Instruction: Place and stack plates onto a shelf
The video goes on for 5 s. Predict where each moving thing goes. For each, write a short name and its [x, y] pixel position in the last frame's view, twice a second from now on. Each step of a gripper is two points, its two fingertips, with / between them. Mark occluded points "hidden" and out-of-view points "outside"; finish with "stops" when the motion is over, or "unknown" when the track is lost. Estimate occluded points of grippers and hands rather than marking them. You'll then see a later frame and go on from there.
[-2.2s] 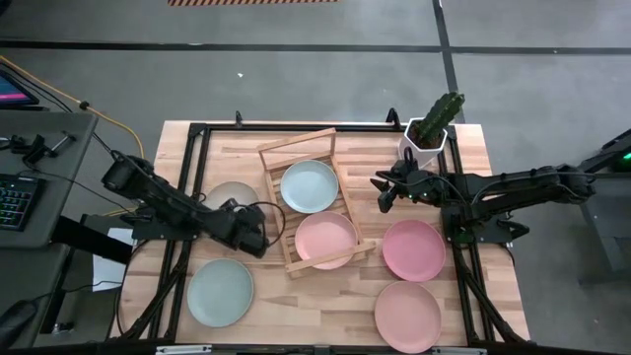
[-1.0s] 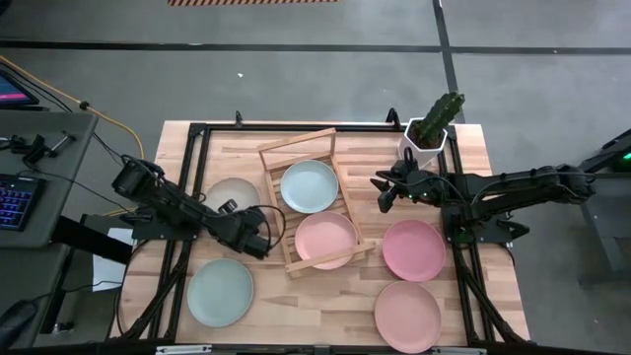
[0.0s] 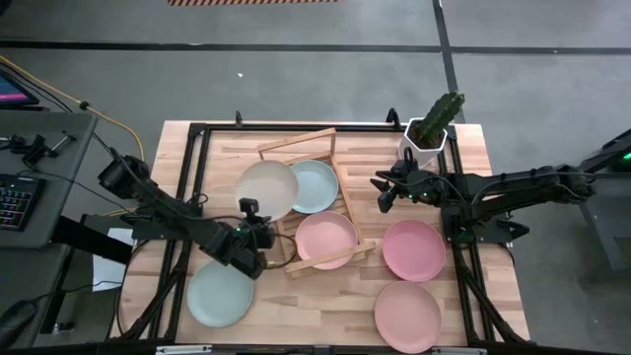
off-white plate: [267, 190] [292, 190] [305, 189] [309, 186] stops
robot's left gripper: [271, 217]/[271, 217] [290, 214]/[290, 214] [299, 214]/[299, 214] [300, 206]/[299, 211] [296, 194]/[296, 205] [275, 181]/[277, 194] stops
robot's right gripper: [371, 180]/[376, 174] [371, 180]/[376, 175] [371, 180]/[376, 175] [371, 180]/[376, 175] [371, 181]/[376, 175] [372, 191]/[376, 185] [408, 225]/[413, 221] [408, 224]/[414, 220] [405, 225]/[410, 220] [415, 236]/[421, 232] [421, 253]/[429, 249]

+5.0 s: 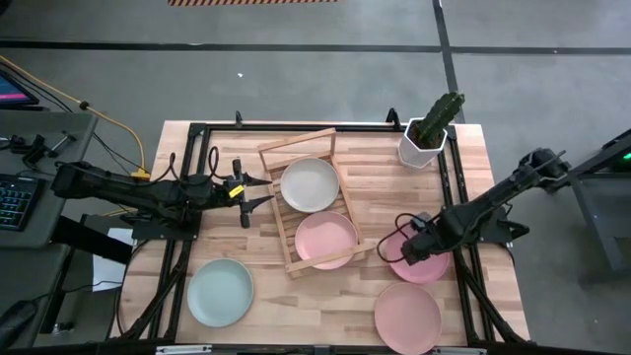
bright pink plate: [417, 252] [417, 252] [409, 233] [404, 220] [403, 219] [402, 219] [404, 217] [398, 216] [398, 219] [397, 220] [383, 215]
robot's right gripper: [421, 253]/[429, 249] [414, 257]/[421, 252] [399, 227]/[405, 222] [414, 209]/[421, 205] [422, 203]/[430, 200] [422, 200]/[430, 197] [419, 206]/[426, 203] [414, 203]/[421, 201] [415, 201]/[423, 199] [413, 208]/[420, 206] [413, 204]/[414, 204]

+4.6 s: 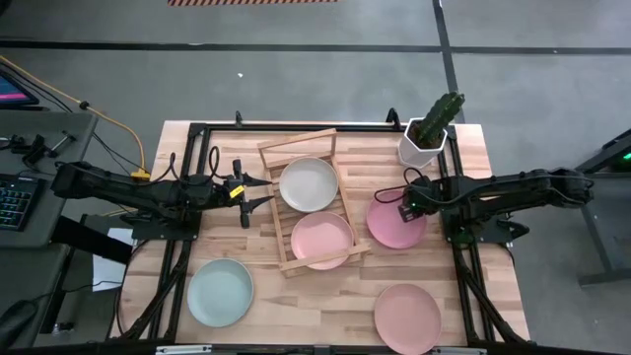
bright pink plate: [396, 220] [379, 214] [363, 207] [347, 205] [338, 217] [328, 230] [320, 238] stops
robot's left gripper: [272, 184]/[274, 196] [272, 183]/[274, 195] [272, 183]/[274, 195] [272, 182]/[274, 194] [272, 182]/[274, 195] [272, 182]/[274, 194] [272, 182]/[274, 194] [272, 182]/[274, 194] [273, 187]/[274, 199] [274, 192]/[274, 204] [259, 202]/[258, 214]
robot's right gripper: [413, 208]/[420, 206] [412, 201]/[412, 201] [400, 183]/[400, 183] [365, 187]/[365, 187] [348, 204]/[348, 204] [344, 210]/[344, 210] [342, 219]/[344, 216] [351, 218]/[353, 211] [366, 224]/[369, 216] [383, 201]/[389, 195] [372, 187]/[376, 179]

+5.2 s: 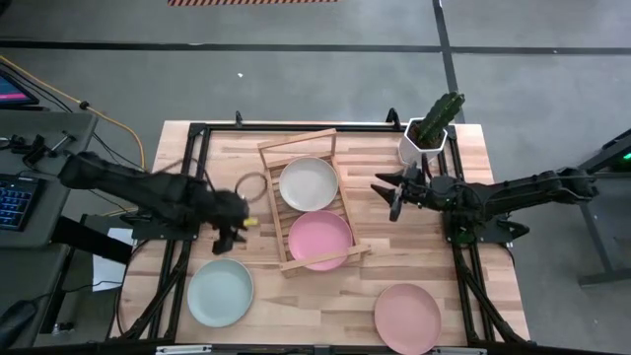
gray-blue plate: [220, 293] [220, 292] [220, 291] [233, 270] [265, 218] [293, 177] [301, 177] [307, 180] stops
robot's left gripper: [247, 230]/[246, 240] [240, 264]/[237, 274] [240, 259]/[236, 269] [236, 263]/[236, 265] [242, 199]/[242, 199] [272, 155]/[272, 155] [278, 167]/[278, 167] [281, 171]/[281, 171] [285, 171]/[286, 172] [284, 171]/[288, 175] [287, 163]/[293, 170]

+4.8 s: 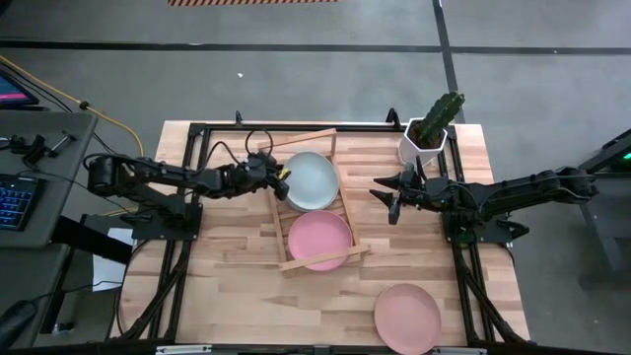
dusty pink plate: [408, 319] [408, 319] [408, 319] [408, 319] [408, 319] [408, 319] [408, 319] [399, 316] [367, 324] [343, 289] [320, 183]
robot's left gripper: [284, 168]/[290, 173] [289, 160]/[296, 167] [282, 153]/[288, 161] [266, 167]/[269, 177] [271, 178]/[271, 189] stops
robot's right gripper: [370, 190]/[374, 181] [370, 190]/[374, 181] [370, 191]/[374, 182] [368, 192]/[370, 184] [393, 243]/[396, 237] [407, 278]/[412, 271] [409, 288]/[413, 280] [411, 288]/[412, 288] [379, 298]/[379, 298] [352, 253]/[352, 253] [346, 162]/[346, 162]

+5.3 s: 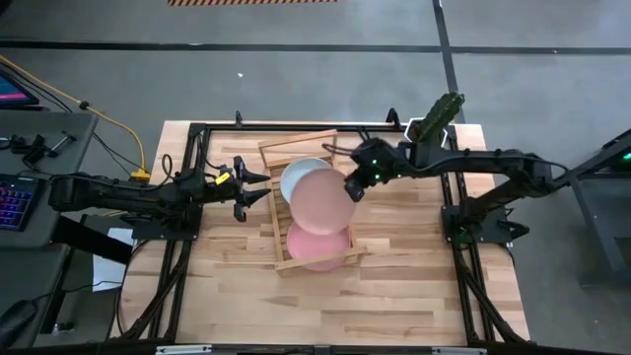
dusty pink plate: [322, 201] [317, 224] [317, 237] stops
robot's left gripper: [271, 179]/[272, 189] [271, 179]/[272, 189] [271, 179]/[272, 189] [271, 179]/[272, 189] [271, 179]/[272, 189] [271, 179]/[272, 190] [271, 179]/[272, 190] [271, 180]/[272, 190] [264, 178]/[265, 182] [254, 198]/[254, 198] [252, 201]/[252, 201]
robot's right gripper: [347, 179]/[347, 179] [338, 202]/[338, 202] [337, 214]/[337, 214] [338, 216]/[338, 216] [337, 218]/[340, 214] [339, 223]/[342, 217] [343, 210]/[346, 203] [367, 212]/[371, 206] [367, 202]/[367, 202] [364, 200]/[364, 200] [376, 194]/[376, 194]

